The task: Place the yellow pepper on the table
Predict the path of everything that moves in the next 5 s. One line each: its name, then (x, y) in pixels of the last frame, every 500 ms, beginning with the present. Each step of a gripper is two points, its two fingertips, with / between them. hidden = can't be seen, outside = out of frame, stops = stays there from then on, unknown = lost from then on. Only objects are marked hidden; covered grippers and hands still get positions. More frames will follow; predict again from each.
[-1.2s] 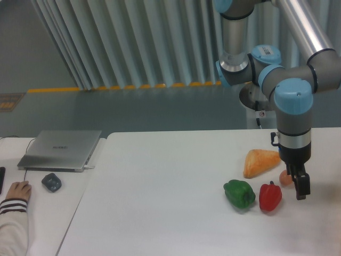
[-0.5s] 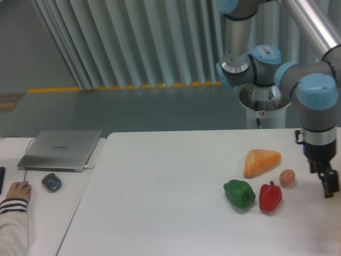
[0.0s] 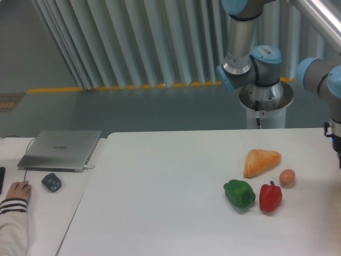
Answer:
yellow bell pepper: hidden hidden hidden hidden hidden hidden hidden (340, 175) (325, 184) (307, 197) (295, 206)
gripper: outside outside outside outside outside outside outside outside (335, 185)/(325, 174) (312, 202)/(301, 192) (300, 208)/(290, 198)

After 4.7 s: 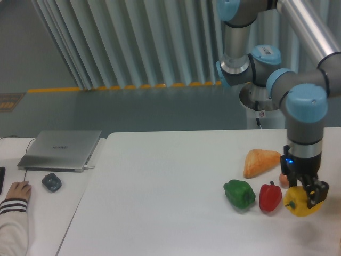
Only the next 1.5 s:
yellow bell pepper: (302, 202) (292, 209) (292, 213) (293, 215)
gripper: (310, 204)/(298, 194) (299, 210)/(289, 200) (304, 214)/(283, 194) (307, 215)/(284, 195)

